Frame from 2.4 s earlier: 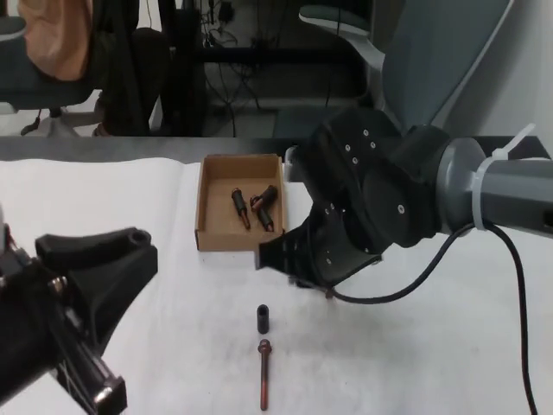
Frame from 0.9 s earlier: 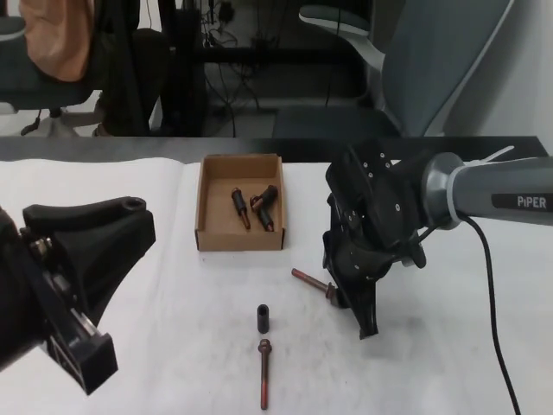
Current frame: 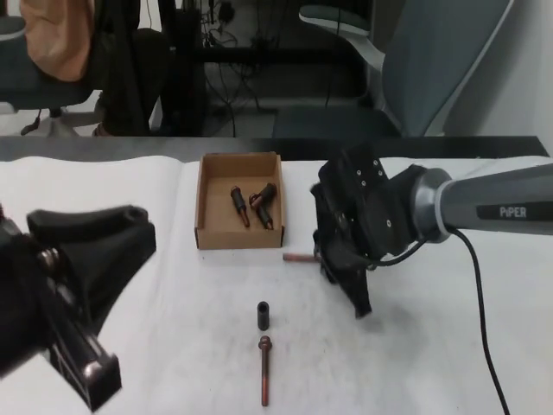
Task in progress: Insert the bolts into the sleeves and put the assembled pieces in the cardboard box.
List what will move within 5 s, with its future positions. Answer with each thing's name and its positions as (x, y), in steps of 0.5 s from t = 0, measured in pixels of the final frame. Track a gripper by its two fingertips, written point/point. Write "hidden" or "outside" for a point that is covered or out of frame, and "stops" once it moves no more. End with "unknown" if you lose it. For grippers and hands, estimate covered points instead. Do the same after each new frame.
rusty hex bolt: (309, 259) (295, 235) (285, 224) (291, 263) (288, 274) (284, 278) (276, 297) (263, 294) (235, 243) (223, 171) hidden
black sleeve: (133, 217) (209, 301) (272, 361) (277, 329) (279, 319) (273, 316) (273, 315) (263, 289) (235, 239) (222, 167) hidden
left gripper: (129, 208)/(150, 227) (206, 290)/(222, 310) (267, 349)/(281, 370) (270, 316)/(288, 335) (271, 303)/(288, 323) (266, 298)/(283, 317) (270, 294)/(287, 315) (261, 266)/(278, 287) (228, 227)/(249, 234) (215, 164)/(233, 165) (227, 181)/(250, 169)
right gripper: (321, 250)/(327, 269) (303, 207)/(296, 227) (290, 179)/(274, 199) (303, 208)/(285, 228) (299, 223)/(282, 244) (300, 232)/(282, 251) (289, 253)/(266, 281) (293, 260)/(251, 314) (387, 117)/(334, 168) (488, 113)/(427, 156) (476, 187)/(419, 233)

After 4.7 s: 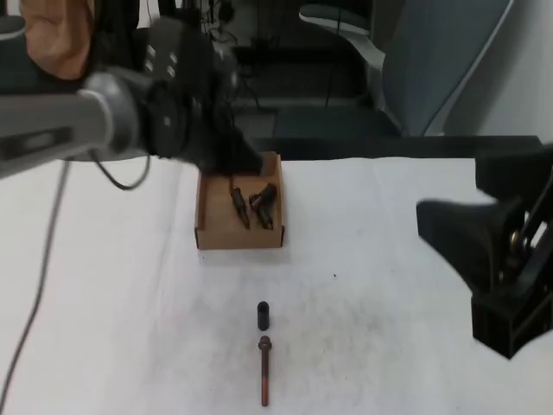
rusty hex bolt: (230, 166) hidden hidden (259, 218) stops
black sleeve: (229, 161) hidden hidden (251, 225) stops
left gripper: (222, 159)/(239, 158) (230, 195)/(257, 176) (243, 239)/(268, 243) (264, 307)/(283, 328) (251, 307)/(280, 303) (254, 315)/(275, 305) (248, 282)/(281, 294) (170, 316)/(203, 330) (151, 321)/(179, 331) (154, 296)/(179, 305) (156, 280)/(181, 289)
right gripper: (479, 169)/(420, 212) (473, 199)/(418, 246) (452, 252)/(400, 293) (434, 285)/(384, 322) (430, 289)/(382, 327) (433, 281)/(384, 322) (389, 323)/(343, 359) (311, 335)/(291, 349) (276, 314)/(259, 316) (265, 306)/(248, 314) (262, 308)/(251, 321)

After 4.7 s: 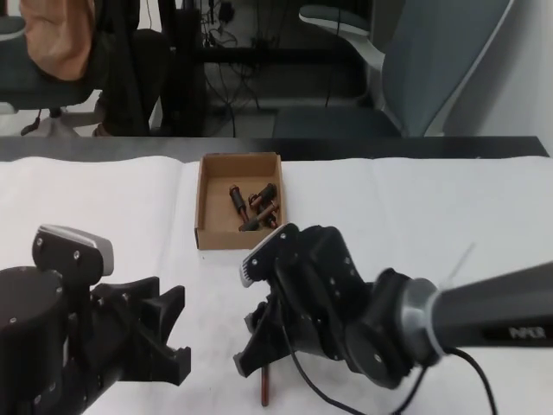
rusty hex bolt: (265, 372) (267, 373) (281, 376) (287, 378) (287, 378) (287, 378) (287, 378) (287, 378) (286, 377) (271, 370) (237, 355)
black sleeve: hidden hidden hidden hidden hidden hidden hidden (414, 253) (453, 250) (432, 266) (362, 322)
left gripper: (156, 281)/(181, 290) (156, 280)/(181, 289) (156, 280)/(181, 289) (156, 280)/(181, 289) (156, 281)/(181, 290) (166, 290)/(191, 300) (225, 317)/(237, 338) (287, 338)/(275, 376) (293, 354)/(284, 367) (277, 350)/(269, 353) (234, 319)/(238, 329)
right gripper: (263, 308)/(248, 322) (262, 308)/(252, 321) (280, 302)/(273, 316) (289, 307)/(284, 324) (291, 318)/(287, 337) (296, 306)/(293, 321) (345, 249)/(343, 263) (423, 251)/(409, 270) (464, 251)/(444, 270) (441, 267)/(423, 286) (370, 320)/(355, 338)

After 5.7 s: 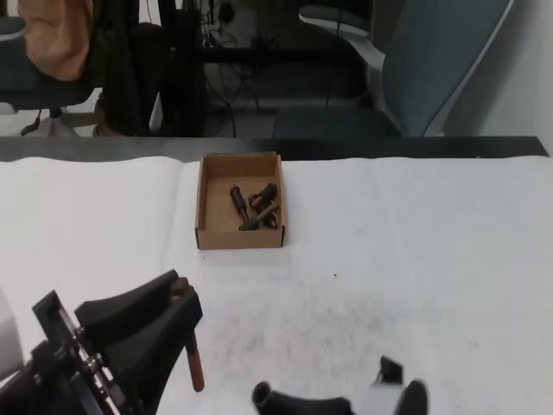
rusty hex bolt: (188, 334) (213, 336) (217, 339) (219, 342) (232, 386) (274, 318) (263, 219) (242, 186) (224, 222) (222, 228) (222, 228)
black sleeve: (264, 399) (228, 405) (233, 388) (226, 391) (232, 380) (274, 314) (263, 214) (240, 183) (220, 220) (218, 227) (218, 227)
left gripper: (173, 275)/(194, 294) (199, 276)/(219, 297) (203, 274)/(222, 296) (205, 277)/(224, 299) (227, 342)/(238, 413) (181, 227)/(215, 306) (103, 275)/(123, 309) (57, 311)/(67, 317) (23, 306)/(27, 316) outside (17, 398)/(24, 410)
right gripper: (271, 394)/(259, 412) (239, 401)/(222, 413) (243, 386)/(226, 413) (237, 389)/(219, 403) (244, 375)/(220, 402) (283, 313)/(263, 329) (270, 209)/(258, 224) (248, 163)/(243, 187) (240, 123)/(242, 157) outside (542, 117)/(551, 134)

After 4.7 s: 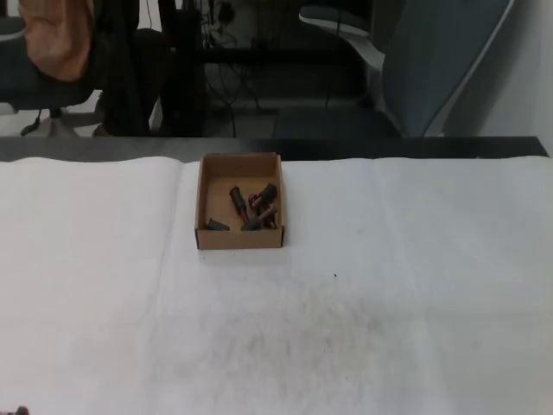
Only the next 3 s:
left gripper: outside (17, 398)/(24, 410) (21, 271)/(30, 281) (23, 310)/(33, 318) (25, 348)/(35, 355) (30, 350)/(39, 355) (35, 341)/(44, 347)
right gripper: outside (542, 117)/(551, 134) (544, 213)/(534, 223) (538, 256)/(529, 266) (533, 300)/(524, 309) (526, 324)/(517, 332) (519, 343)/(511, 351)

